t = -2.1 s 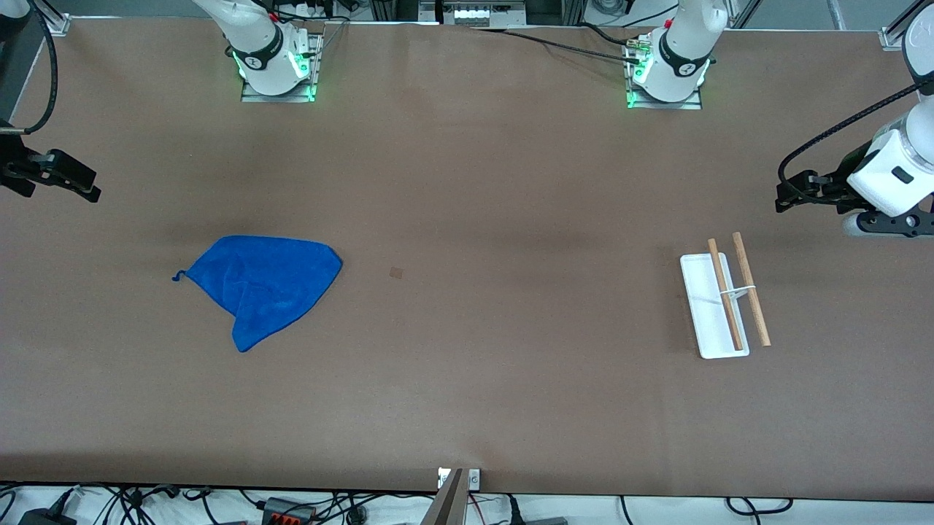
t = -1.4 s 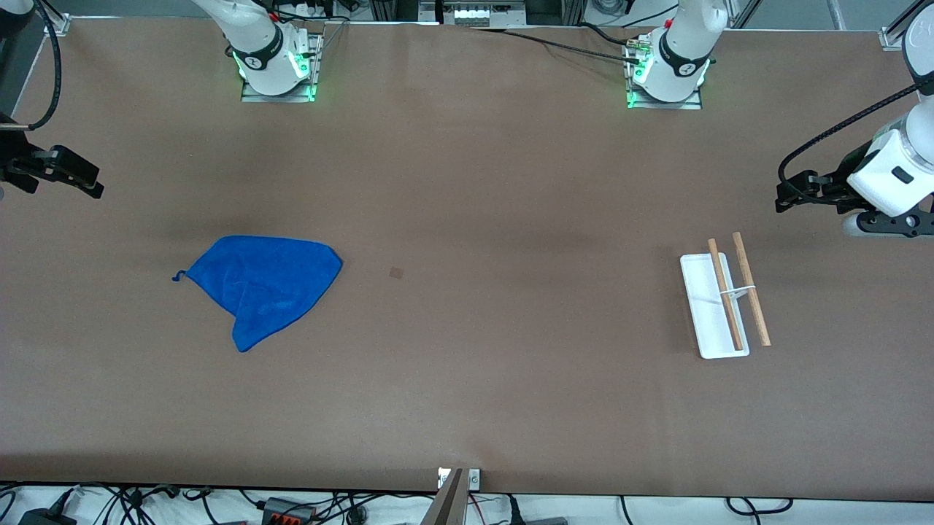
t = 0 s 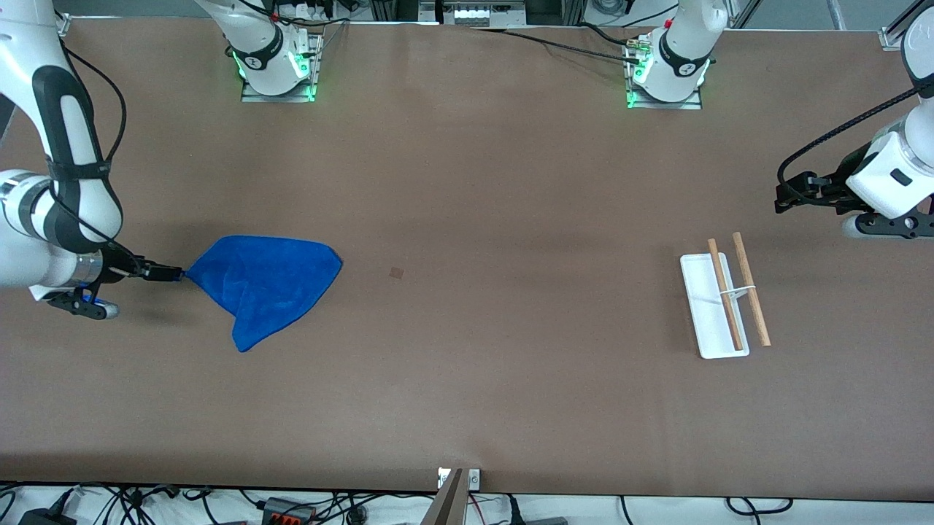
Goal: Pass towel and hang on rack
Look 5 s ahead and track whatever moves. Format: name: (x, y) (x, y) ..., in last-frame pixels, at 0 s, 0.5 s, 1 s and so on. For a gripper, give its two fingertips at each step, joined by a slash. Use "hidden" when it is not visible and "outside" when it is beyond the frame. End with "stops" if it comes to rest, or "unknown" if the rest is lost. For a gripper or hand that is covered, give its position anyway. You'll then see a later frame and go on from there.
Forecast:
blue towel: (264, 284) (264, 284) (264, 284) (264, 284) (266, 287) (317, 292) (419, 282) (492, 262) (529, 256) (555, 250) (560, 248)
robot's left gripper: (778, 208)/(833, 210) (778, 208)/(833, 210) (778, 208)/(834, 210) (777, 206)/(833, 208) (775, 207)/(830, 209) (761, 204)/(813, 206) (769, 204)/(813, 204) (749, 222)/(784, 243) (702, 244)/(715, 285) (630, 258)/(631, 303) (605, 253)/(602, 295)
robot's right gripper: (140, 260)/(174, 271) (168, 262)/(198, 274) (179, 263)/(196, 270) (187, 263)/(187, 263) (197, 257)/(197, 257) (288, 255)/(288, 255) (399, 241)/(400, 241) (496, 222)/(497, 222) (542, 215)/(543, 215) (573, 206)/(574, 206) (582, 203)/(583, 203)

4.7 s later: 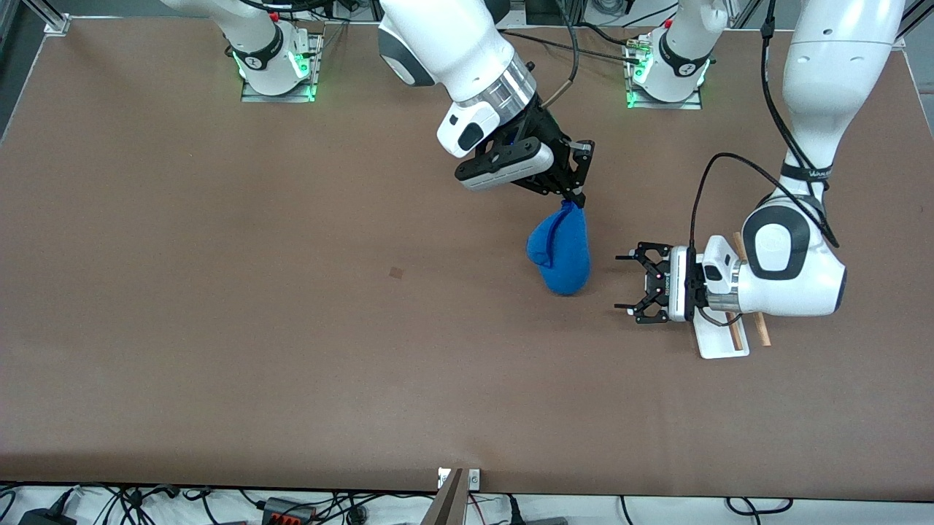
blue towel: (560, 249) (560, 247) (558, 248) (555, 251) (555, 246) (570, 275) (609, 293) (666, 298) (709, 301) (728, 299) (731, 298)
robot's left gripper: (616, 260)/(615, 303) (598, 252)/(594, 294) (577, 248)/(574, 288) (567, 258)/(565, 279) (564, 268)/(564, 269) (592, 276)/(592, 277) (640, 278)/(640, 280) (708, 285)/(709, 286) (759, 280)/(759, 281) (791, 279)/(792, 280) (788, 284)/(788, 285)
robot's right gripper: (579, 206)/(580, 206) (584, 201)/(585, 201) (584, 202)/(585, 202) (584, 202)/(584, 202) (583, 203)/(584, 203) (560, 215)/(579, 211) (406, 256)/(459, 254) (256, 275)/(310, 281) (143, 274)/(195, 292) (14, 238)/(75, 246) (17, 219)/(79, 224)

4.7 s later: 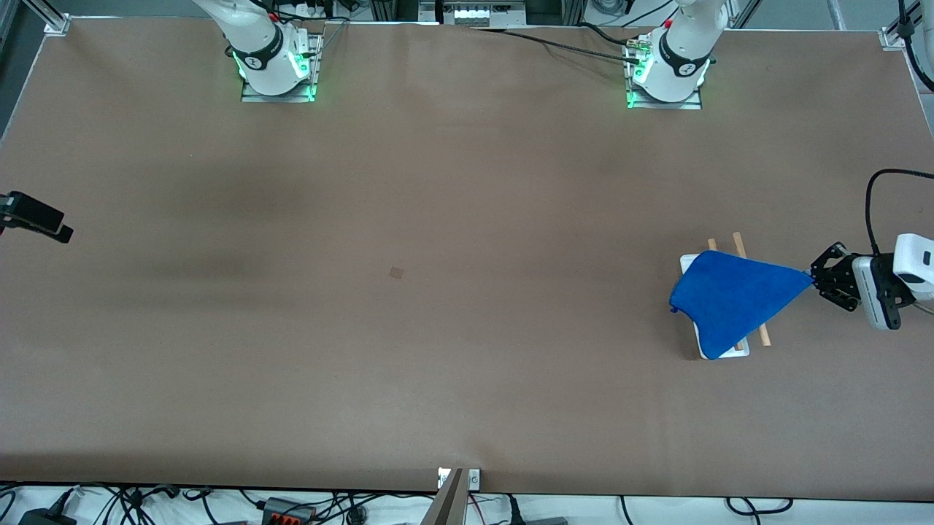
robot's left gripper: (793, 278)/(793, 280) (789, 288)/(789, 289) (782, 283)/(786, 294) (789, 274)/(802, 310) (817, 267)/(833, 307) (841, 246)/(864, 279) (818, 223)/(848, 244) (810, 225)/(847, 243) (804, 229)/(849, 247) (793, 225)/(847, 236) (799, 205)/(854, 210)
robot's right gripper: (5, 229)/(67, 236) (28, 213)/(89, 218) (44, 194)/(103, 198) (43, 193)/(103, 195) stops

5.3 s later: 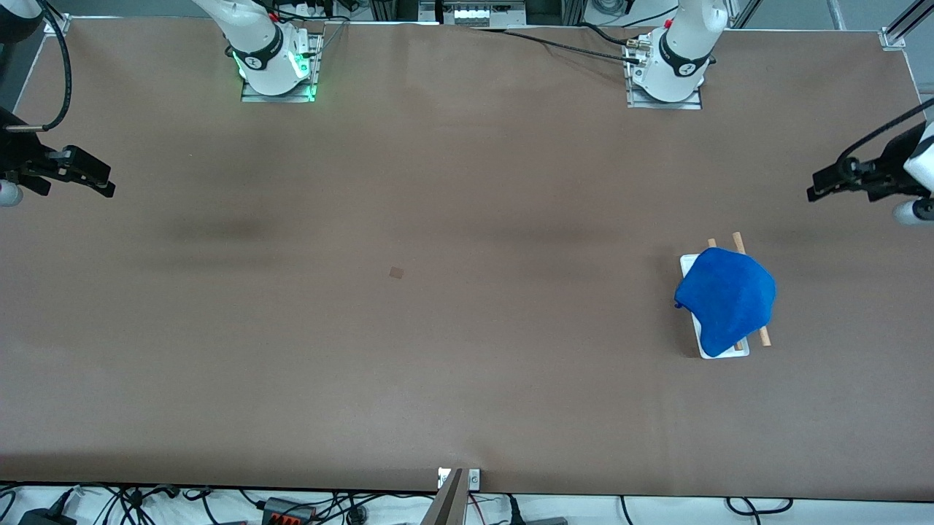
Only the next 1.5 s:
robot's left gripper: (810, 196)/(865, 197) (803, 188)/(856, 179) (798, 191)/(850, 178) (783, 192)/(835, 181)

